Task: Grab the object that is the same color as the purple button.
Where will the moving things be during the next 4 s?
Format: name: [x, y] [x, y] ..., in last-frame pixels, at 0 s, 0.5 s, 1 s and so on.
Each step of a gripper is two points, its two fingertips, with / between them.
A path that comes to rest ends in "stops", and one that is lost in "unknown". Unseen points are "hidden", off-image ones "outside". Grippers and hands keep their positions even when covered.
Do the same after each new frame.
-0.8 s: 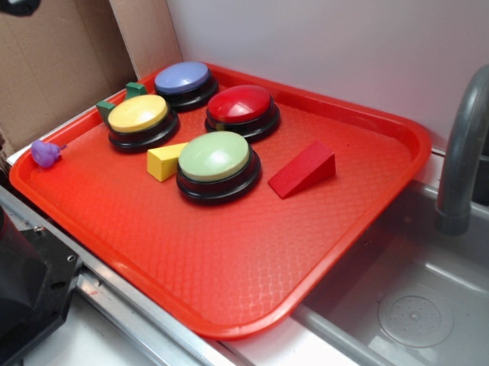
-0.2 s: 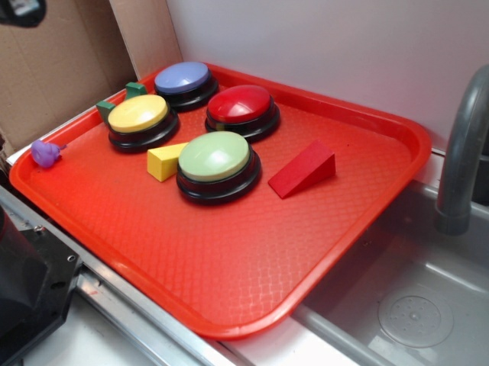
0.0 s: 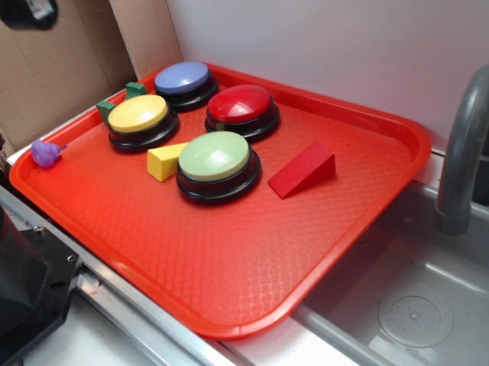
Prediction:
small purple toy: [46, 153] [46, 153] [46, 153] [46, 153] [46, 153] [50, 149] [56, 146] [68, 131] [80, 116]
robot's right gripper: outside/[40, 28] [0, 70]/[66, 63] [7, 101]/[68, 83] [24, 136]/[78, 118] [32, 155]/[81, 136] [39, 161]/[77, 146] [47, 156]/[69, 147] [58, 124]/[83, 119] [87, 110]/[112, 113]

